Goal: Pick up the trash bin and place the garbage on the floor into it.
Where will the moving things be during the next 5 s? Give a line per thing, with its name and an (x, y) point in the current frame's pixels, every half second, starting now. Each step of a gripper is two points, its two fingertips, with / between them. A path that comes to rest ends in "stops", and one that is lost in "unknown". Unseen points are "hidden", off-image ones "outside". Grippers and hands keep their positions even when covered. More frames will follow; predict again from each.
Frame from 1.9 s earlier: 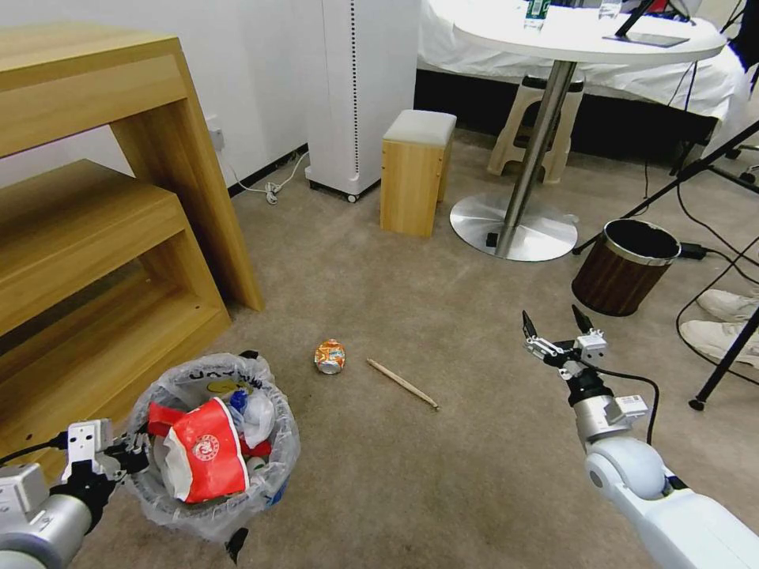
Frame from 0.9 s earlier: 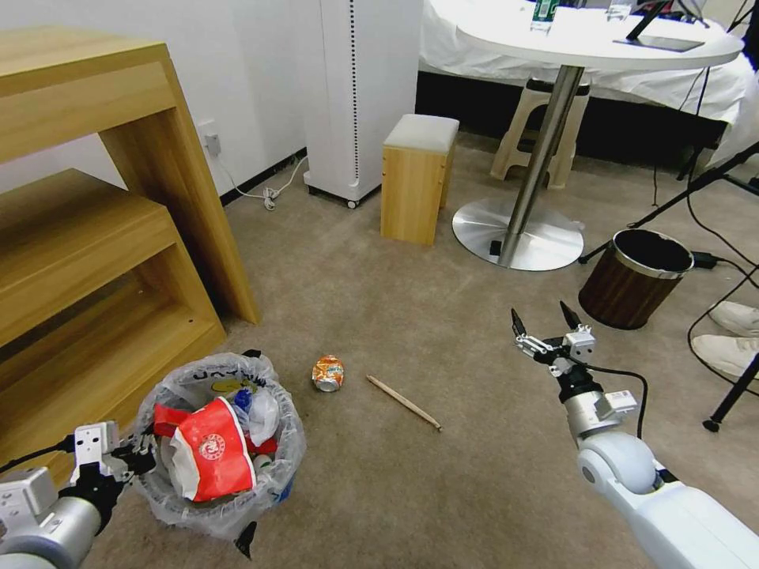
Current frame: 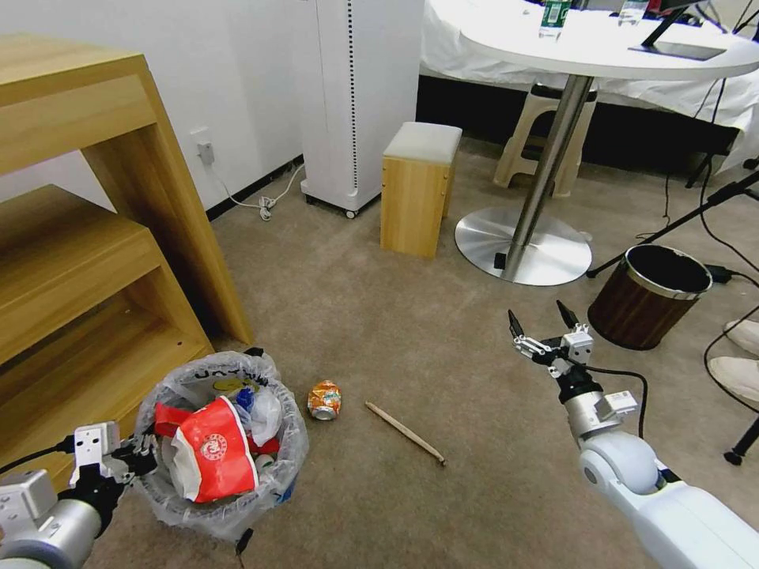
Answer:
trash bin with plastic liner: (221, 445) (234, 448) (237, 446) (241, 443) (242, 437) (238, 429) (239, 424) (241, 425) (242, 430) stops
wooden stick: (406, 433) (408, 452) (408, 452) (408, 452) (408, 452) (408, 452) (408, 450) (407, 445) (394, 395) (350, 331) (263, 327)
crushed orange can: (325, 401) (324, 416) stops
robot's left gripper: (162, 422)/(163, 422) (174, 426)/(174, 426) (178, 425)/(179, 425) (182, 425)/(183, 425) (181, 420)/(182, 420) (179, 411)/(180, 411) (179, 407)/(180, 407) (180, 408)/(181, 408) (183, 414)/(184, 414) stops
robot's right gripper: (559, 303)/(510, 313) (542, 311)/(498, 324) (493, 387)/(463, 406) (474, 445)/(450, 469) (457, 449)/(437, 475) (439, 458)/(425, 486) (435, 462)/(428, 476) (435, 466)/(434, 467) (435, 414)/(435, 414) (393, 362)/(393, 362) (324, 359)/(324, 359)

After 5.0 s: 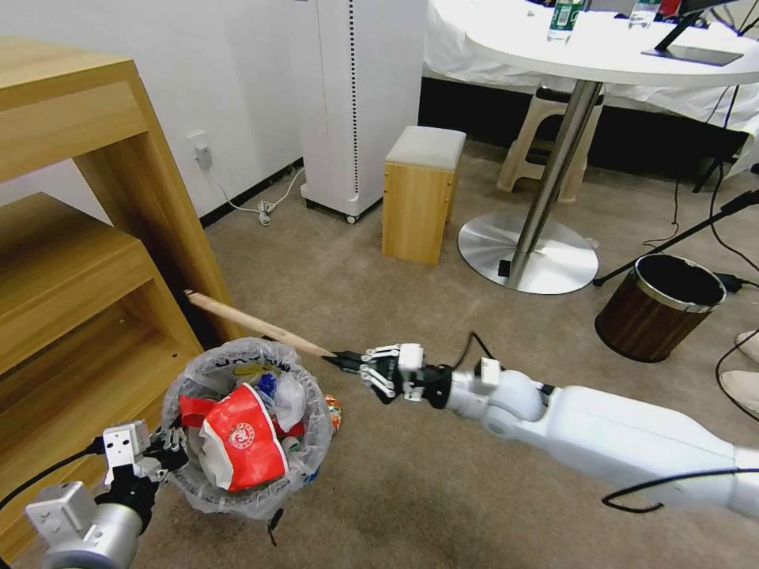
trash bin with plastic liner: (247, 428) (246, 426) (246, 424) (245, 422) (245, 425) (244, 428) (244, 428) (245, 429) (231, 432) (181, 434) (157, 442)
wooden stick: (263, 327) (238, 347) (212, 367) (209, 379) (214, 390) (215, 395) (216, 396) (218, 398) (204, 401) (150, 405) (120, 416)
robot's left gripper: (187, 411)/(188, 411) (185, 408)/(186, 408) (185, 407)/(186, 407) (186, 405)/(187, 404) (186, 408)/(187, 407) (186, 412)/(187, 412) (187, 411)/(188, 411) (191, 414)/(192, 414) (176, 419)/(177, 419) (115, 427)/(116, 426) (88, 444)/(89, 443)
robot's right gripper: (324, 359)/(324, 359) (297, 376)/(297, 376) (275, 389)/(275, 390) (277, 384)/(274, 402) (280, 355)/(267, 404) (309, 298)/(282, 353) (402, 313)/(378, 359) (435, 334)/(410, 373) (443, 340)/(417, 377) (441, 336)/(415, 373) (430, 340)/(406, 378)

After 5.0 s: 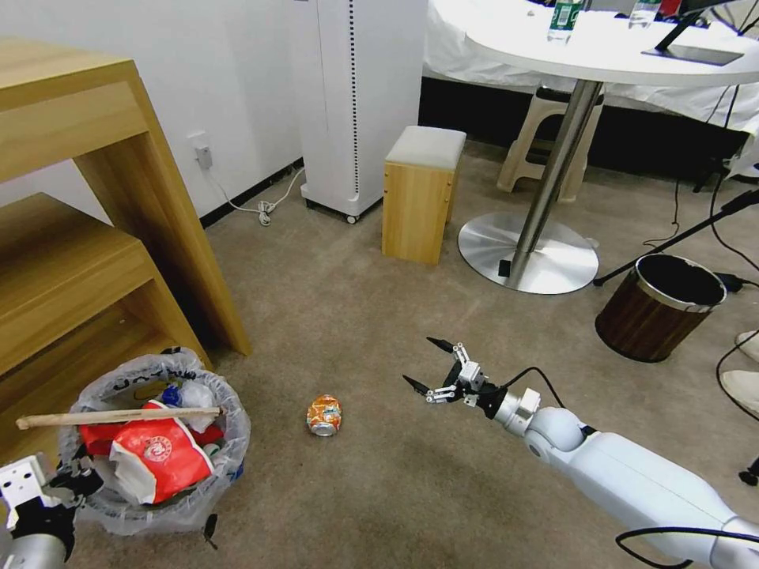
trash bin with plastic liner: (157, 442) (159, 444) (160, 442) (165, 437) (167, 435) (170, 431) (173, 428) (176, 426) (176, 424) (180, 420) (183, 416)
wooden stick: (120, 416) (123, 419) (122, 418) (127, 414) (130, 410) (132, 408) (134, 406) (136, 403) (137, 401) (139, 399) (142, 395)
robot's left gripper: (88, 444)/(89, 443) (90, 449)/(91, 448) (90, 447)/(91, 447) (96, 442)/(97, 441) (98, 438)/(99, 438) (103, 436)/(104, 435) (105, 433)/(106, 433) (107, 431)/(108, 431) (109, 429)/(109, 429) (110, 427)/(111, 426) (114, 422)/(115, 421)
robot's right gripper: (430, 340)/(406, 378) (410, 358)/(391, 396) (354, 378)/(340, 418) (353, 379)/(343, 419) (340, 392)/(331, 432) (335, 404)/(326, 444) (352, 407)/(344, 446) (353, 399)/(345, 438) (341, 399)/(334, 439) (333, 402)/(325, 442) (335, 411)/(327, 445)

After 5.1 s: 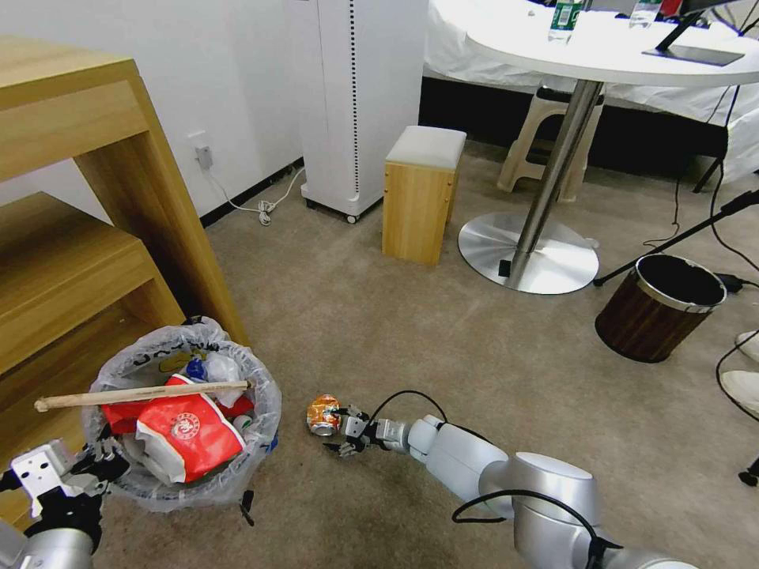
trash bin with plastic liner: (184, 415) (189, 411) (190, 413) (189, 416) (191, 418) (192, 418) (192, 417) (196, 419) (200, 421) (204, 423) (206, 422)
wooden stick: (142, 395) (147, 391) (149, 394) (149, 397) (153, 399) (154, 399) (155, 398) (159, 400) (164, 401) stops
crushed orange can: (324, 416) (323, 416) (325, 415) (332, 419) (336, 422) stops
robot's left gripper: (114, 421)/(115, 421) (119, 418)/(120, 418) (122, 420)/(123, 419) (124, 423)/(125, 422) (126, 425)/(127, 425) (124, 425)/(125, 424) (129, 424)/(130, 423) (139, 423)/(139, 422) stops
robot's right gripper: (334, 413)/(327, 445) (333, 420)/(328, 442) (332, 427)/(330, 436) (331, 428)/(331, 428) (324, 429)/(324, 430) (311, 421)/(308, 438) (308, 401)/(300, 442) (345, 396)/(319, 427) (361, 403)/(331, 423) (372, 405)/(344, 423) (358, 411)/(346, 419)

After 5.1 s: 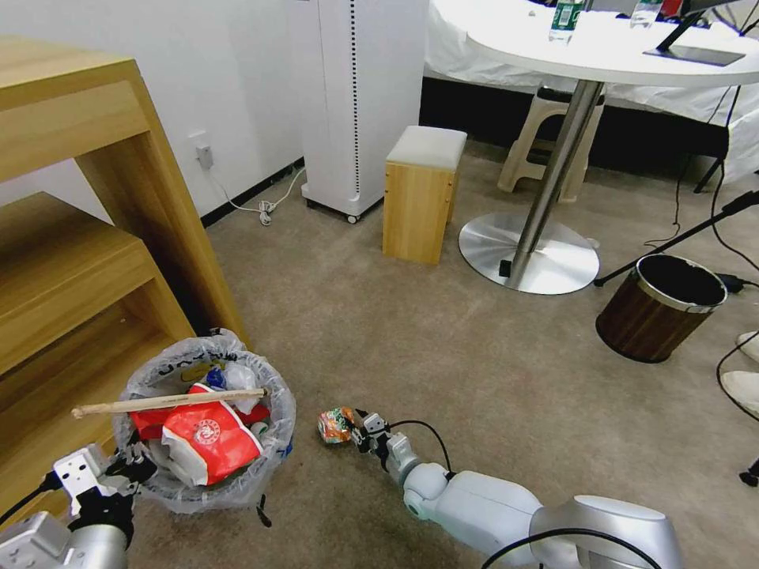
trash bin with plastic liner: (206, 422) (209, 424) (212, 429) (219, 432) (220, 429) (220, 424) (219, 425) (218, 426) (218, 431) (218, 443) (218, 452)
wooden stick: (168, 402) (172, 404) (178, 408) (187, 409) (185, 402) (187, 398) (194, 397) (201, 396) (197, 403) (195, 413) (190, 422)
crushed orange can: (337, 426) (342, 427) (365, 377) (319, 326) (237, 356) (183, 389) (205, 390) (229, 392) (254, 410) (256, 426) (250, 430)
robot's left gripper: (143, 428)/(143, 427) (145, 430)/(145, 429) (151, 433)/(152, 433) (156, 432)/(157, 431) (157, 425)/(158, 425) (156, 424)/(157, 423) (154, 423)/(155, 423) (154, 422)/(155, 422) (155, 428)/(156, 428) (160, 442)/(161, 442) (169, 466)/(170, 466)
robot's right gripper: (355, 412)/(347, 418) (355, 414)/(352, 416) (380, 362)/(377, 364) (330, 296)/(327, 300) (248, 337)/(245, 342) (206, 364)/(203, 370) (228, 371)/(225, 376) (247, 366)/(241, 376) (237, 353)/(207, 398) (257, 298)/(213, 345) (401, 228)/(360, 249)

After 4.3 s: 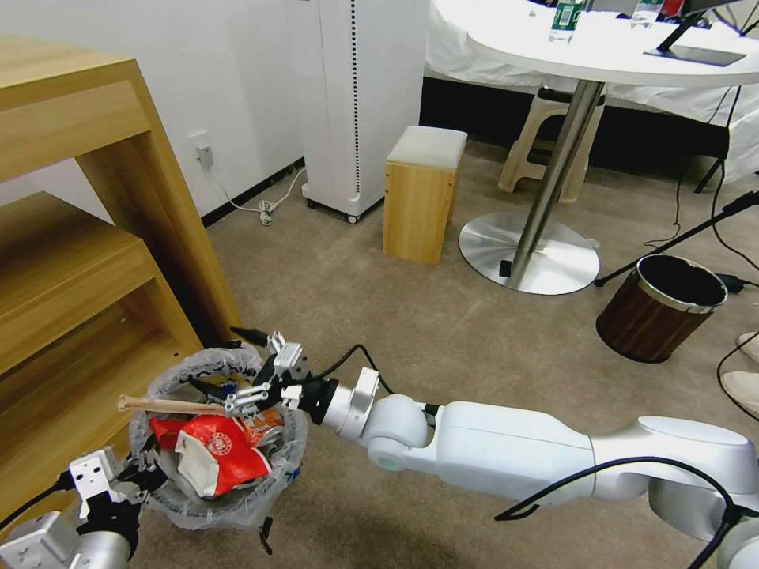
trash bin with plastic liner: (218, 439) (218, 448) (217, 458) (217, 468) (213, 461) stops
wooden stick: (197, 409) (192, 418) (187, 428) (181, 437) (181, 431) stops
crushed orange can: (259, 424) (252, 428) (246, 432) (240, 436) (237, 431) stops
robot's left gripper: (156, 435)/(157, 435) (169, 452)/(170, 452) (166, 473)/(167, 473) (161, 486)/(168, 483) (135, 476)/(175, 462) (118, 448)/(183, 428) (137, 424)/(203, 410) (127, 424)/(196, 409) (123, 418)/(194, 404) (132, 417)/(202, 408) (137, 416)/(204, 408)
robot's right gripper: (236, 331)/(195, 382) (349, 233)/(307, 262) (444, 233)/(402, 251) (474, 250)/(429, 265) (487, 258)/(441, 269) (532, 257)/(482, 262) (591, 300)/(536, 304) (557, 305)/(507, 307) (537, 323)/(491, 331) (568, 328)/(515, 328) (592, 319)/(534, 320)

